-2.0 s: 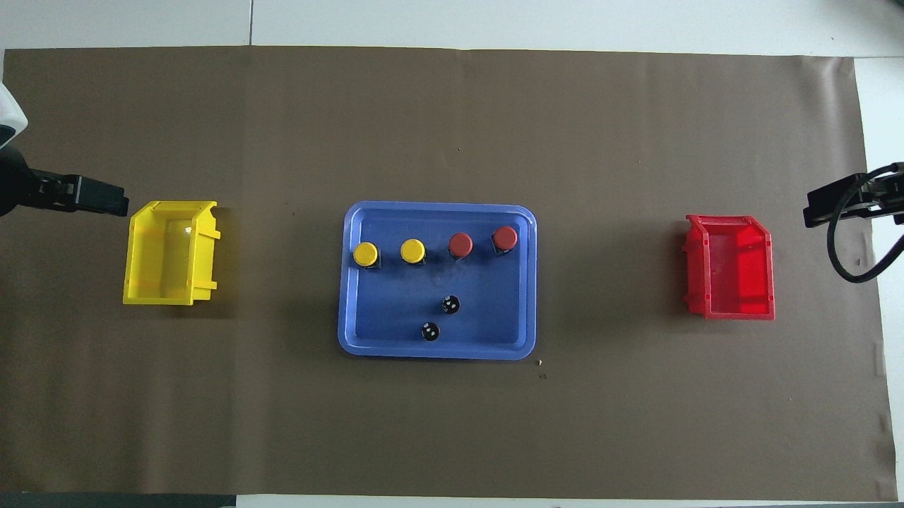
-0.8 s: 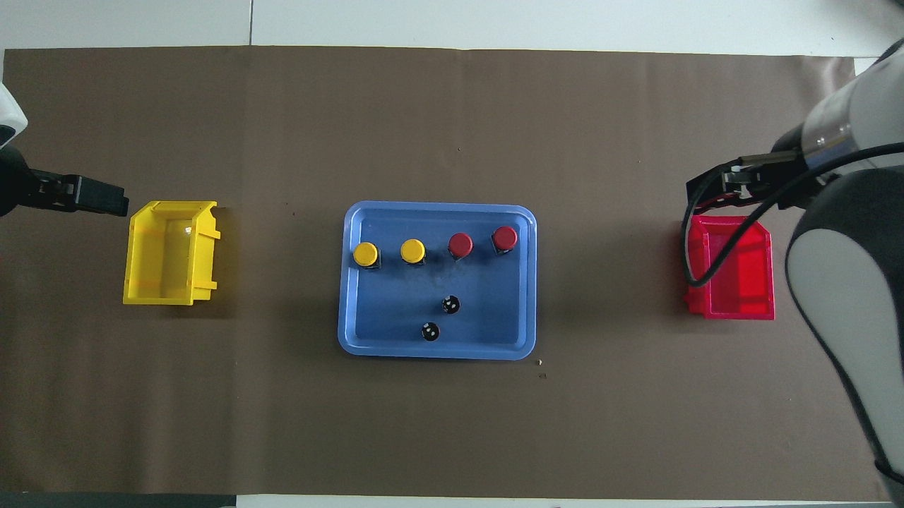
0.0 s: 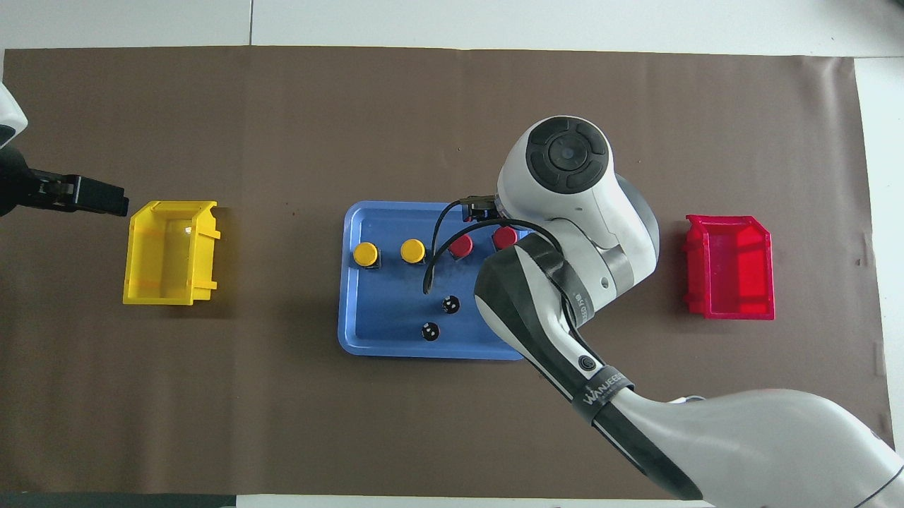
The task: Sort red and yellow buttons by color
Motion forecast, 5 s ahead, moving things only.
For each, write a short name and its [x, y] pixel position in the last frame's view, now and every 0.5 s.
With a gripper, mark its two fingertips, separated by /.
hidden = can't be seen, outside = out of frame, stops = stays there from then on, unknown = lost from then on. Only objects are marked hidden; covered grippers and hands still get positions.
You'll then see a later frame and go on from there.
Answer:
red push button: [504, 238] [504, 238] [504, 238] hidden [738, 231] [742, 263] [737, 283] [737, 290] hidden [737, 291] [737, 291]
yellow push button: [366, 255] [366, 255] [366, 255] [366, 255] [366, 255] [366, 255] [366, 255] [366, 255] [347, 259] [205, 241] [158, 250]
robot's left gripper: [118, 205]/[41, 199] [119, 213]/[42, 206] [113, 219]/[36, 214] [252, 212]/[183, 216] [370, 236]/[323, 244] [379, 247]/[336, 255] [381, 250]/[341, 256] [374, 251]/[352, 255] [366, 251]/[344, 256] [199, 227]/[171, 230] [145, 234]/[119, 237]
robot's right gripper: [538, 214]/[483, 217] [522, 227]/[483, 230] [516, 232]/[492, 234] [590, 193]/[564, 196] [769, 215]/[743, 221] [766, 251]/[742, 256] [757, 269]/[727, 276] [797, 239]/[738, 253] [679, 227]/[619, 231] [598, 229]/[538, 226] [517, 226]/[461, 220]

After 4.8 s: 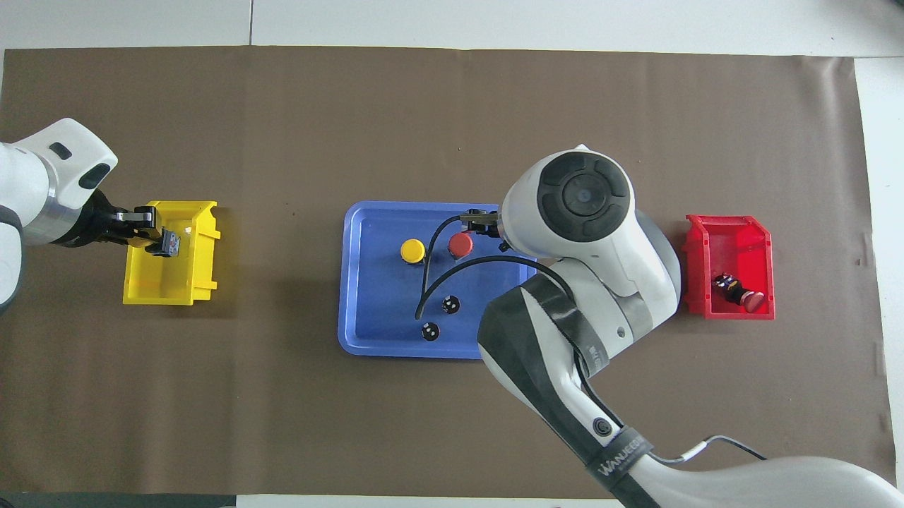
red push button: [460, 246] hidden hidden hidden [670, 214] [737, 231] [744, 247] [731, 258] [725, 264] stops
yellow push button: [157, 243] [160, 258] [163, 269] [166, 271] [167, 271] [167, 271] hidden hidden [167, 271] hidden [167, 271]
yellow push button: [412, 251] [412, 251] [412, 251] [412, 251] [412, 251] [412, 251] [412, 251] hidden hidden [336, 220] [211, 190]
robot's left gripper: [153, 233]/[126, 236] [153, 243]/[128, 246] [169, 264]/[145, 266] [176, 254]/[130, 258] [111, 204]/[34, 207] [269, 186]/[204, 194] [421, 224]/[367, 235] [429, 235]/[383, 245] [415, 238]/[394, 243] [349, 203]/[323, 209] [181, 169]/[155, 171]
robot's right gripper: [542, 230]/[484, 226] [492, 229]/[438, 223] [487, 239]/[438, 235] [479, 242]/[455, 240] [602, 193]/[576, 196] [788, 222]/[764, 230] [773, 235]/[750, 244] [785, 234]/[741, 251] [883, 216]/[811, 232] outside/[853, 229] outside/[872, 214]

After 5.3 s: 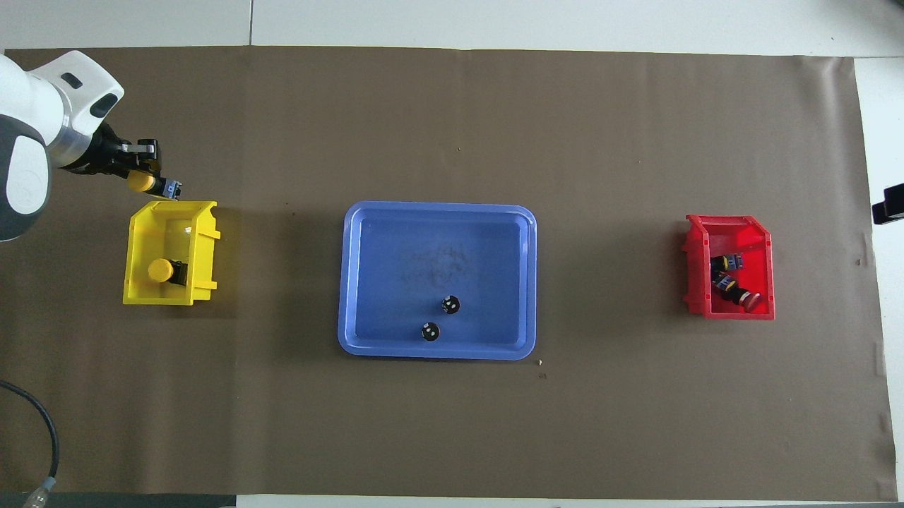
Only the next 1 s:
yellow push button: [153, 183] [160, 217] [167, 230]
robot's left gripper: [152, 169]/[127, 171] [158, 203]/[133, 205] [167, 217]/[143, 219]

